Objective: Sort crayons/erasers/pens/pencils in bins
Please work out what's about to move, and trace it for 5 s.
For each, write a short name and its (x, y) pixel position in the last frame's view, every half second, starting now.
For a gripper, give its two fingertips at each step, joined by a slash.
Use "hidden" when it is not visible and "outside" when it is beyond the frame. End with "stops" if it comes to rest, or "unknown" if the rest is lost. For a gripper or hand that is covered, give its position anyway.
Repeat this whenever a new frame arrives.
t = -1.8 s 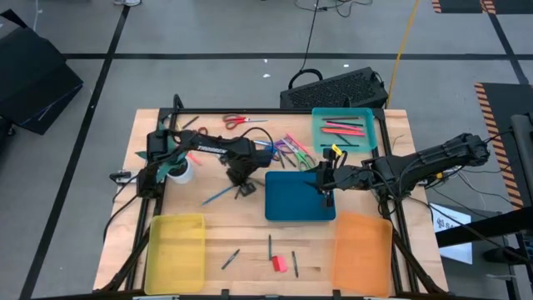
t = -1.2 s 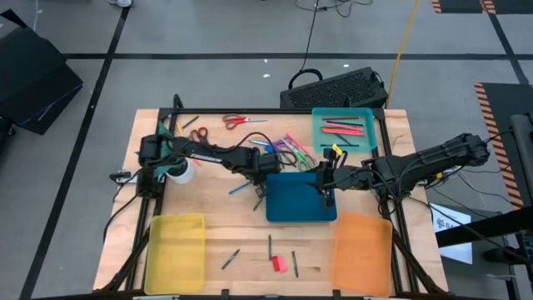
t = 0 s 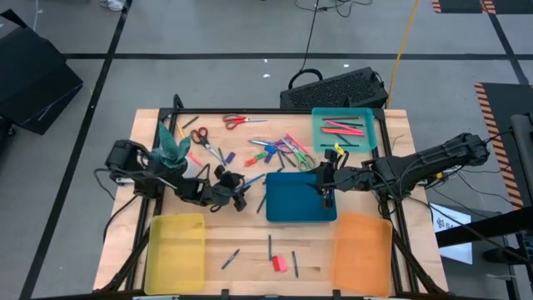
blue pencil: (249, 182) (250, 182) (251, 182) (251, 183) (249, 187) (248, 187) (249, 186) (249, 185) (249, 183) (252, 175) (281, 187)
robot's left gripper: (246, 177)/(252, 186) (249, 176)/(255, 185) (251, 181)/(252, 183) (252, 183)/(253, 185) (250, 186)/(251, 191) (251, 189)/(251, 190) (251, 188)/(251, 189) (251, 188)/(251, 188) (249, 182)/(249, 183) (253, 174)/(253, 175) (271, 172)/(271, 172)
robot's right gripper: (304, 182)/(305, 173) (304, 182)/(305, 173) (302, 181)/(303, 173) (300, 181)/(302, 172) (301, 181)/(302, 172) (301, 182)/(302, 173) (301, 182)/(302, 173) (301, 182)/(302, 173) (301, 184)/(302, 175) (300, 180)/(301, 171) (283, 178)/(281, 168)

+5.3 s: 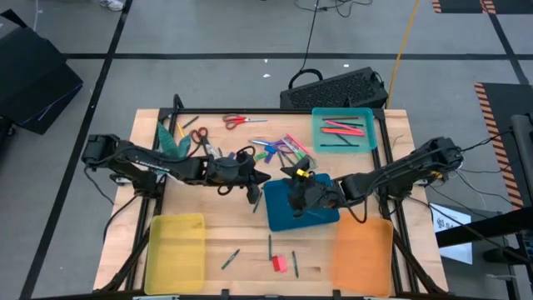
blue pencil: (306, 211) (302, 209) (301, 209) (301, 209) (301, 207) (300, 206) (300, 203) (302, 198) (304, 197) stops
dark blue tray: (301, 203) (301, 203) (301, 203) (301, 203) (300, 201) (299, 199) (299, 196) (303, 191) stops
robot's left gripper: (271, 177)/(271, 177) (273, 179)/(273, 179) (259, 165)/(259, 165) (255, 171)/(255, 171) (255, 176)/(255, 177) (255, 176)/(255, 177) (255, 174)/(255, 175) (257, 182)/(257, 183) (260, 182)/(261, 185) (259, 182)/(260, 185) (258, 192)/(259, 195)
robot's right gripper: (282, 178)/(282, 169) (288, 201)/(287, 190) (292, 212)/(293, 201) (285, 210)/(288, 200) (282, 206)/(284, 199) (289, 213)/(289, 206) (291, 203)/(291, 202) (288, 193)/(288, 193) (303, 184)/(305, 181) stops

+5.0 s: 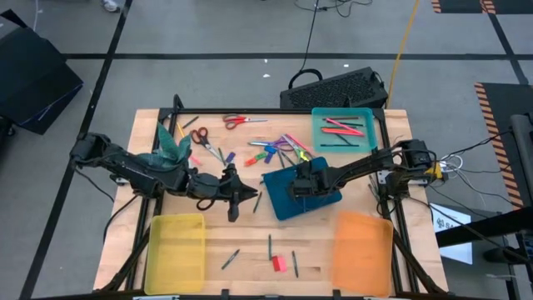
blue pencil: (304, 193) (307, 193) (309, 192) (318, 178) hidden hidden hidden hidden hidden hidden hidden
robot's left gripper: (258, 192)/(259, 195) (259, 193)/(259, 196) (259, 193)/(259, 196) (259, 193)/(259, 196) (260, 194)/(260, 197) (255, 172)/(256, 175) (238, 158)/(245, 162) (216, 139)/(222, 140) (190, 131)/(196, 130) (184, 137)/(190, 136) (181, 145)/(187, 143)
robot's right gripper: (301, 183)/(306, 181) (304, 180)/(305, 180) (303, 175)/(303, 175) (308, 153)/(308, 152) (334, 127)/(334, 126) (337, 127)/(337, 126) (331, 126)/(335, 118) (318, 134)/(321, 124) (312, 152)/(313, 141) (312, 160)/(313, 150) (312, 161)/(313, 151)

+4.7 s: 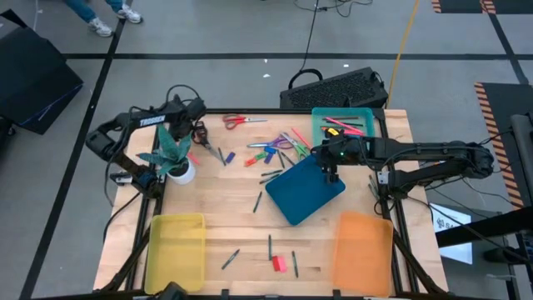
plant in white pot: (172, 157) (173, 159) (174, 161) (174, 163) (175, 164) (176, 165) (176, 165) (177, 165) (177, 165) (176, 167) (175, 170)
robot's left gripper: (179, 139)/(185, 138) (183, 144)/(189, 142) (191, 137)/(197, 134) (191, 140)/(197, 137) (191, 143)/(197, 141) (191, 141)/(196, 139) (189, 142)/(195, 140) (184, 138)/(190, 136) (184, 135)/(189, 133) (186, 135)/(192, 133) (189, 138)/(194, 136)

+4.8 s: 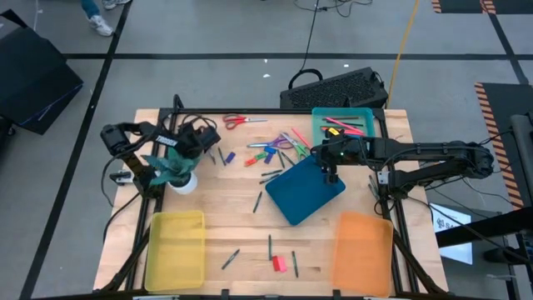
yellow pencil: hidden hidden hidden hidden hidden (249, 124) (265, 135) (272, 142) (274, 144) (282, 144) hidden
robot's left gripper: (189, 138)/(195, 136) (187, 138)/(191, 137) (189, 138)/(190, 137) (201, 137)/(202, 137) (219, 138)/(220, 138) (248, 130)/(249, 131) (265, 139)/(265, 140) (269, 147)/(269, 148) (269, 150)/(270, 151) (269, 154)/(270, 160) (248, 145)/(252, 159)
robot's right gripper: (312, 161)/(313, 151) (312, 161)/(312, 151) (313, 162)/(313, 151) (314, 161)/(315, 151) (314, 161)/(315, 150) (297, 146)/(301, 137) (284, 147)/(286, 137) (270, 146)/(270, 136) (269, 144)/(269, 138) (269, 150)/(269, 149) (315, 112)/(315, 111)

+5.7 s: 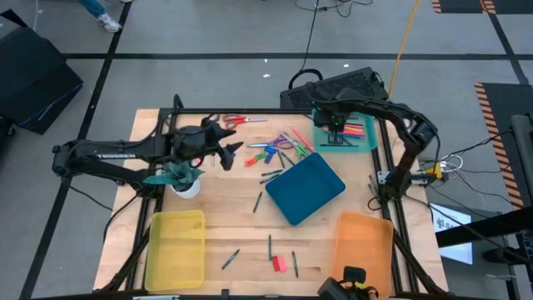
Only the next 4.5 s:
robot's left gripper: (237, 132)/(244, 143) (234, 132)/(241, 142) (212, 132)/(223, 137) (192, 142)/(204, 138) (199, 147)/(209, 141) (195, 156)/(203, 149) (185, 158)/(194, 150) (192, 149)/(193, 149) (206, 147)/(208, 146) (201, 144)/(207, 142)
robot's right gripper: (336, 127)/(336, 126) (333, 134)/(334, 128) (314, 129)/(318, 118) (298, 112)/(304, 100) (302, 111)/(307, 99) (307, 113)/(312, 101) (307, 119)/(312, 107) (306, 115)/(310, 103) (309, 119)/(314, 107) (311, 129)/(316, 118)

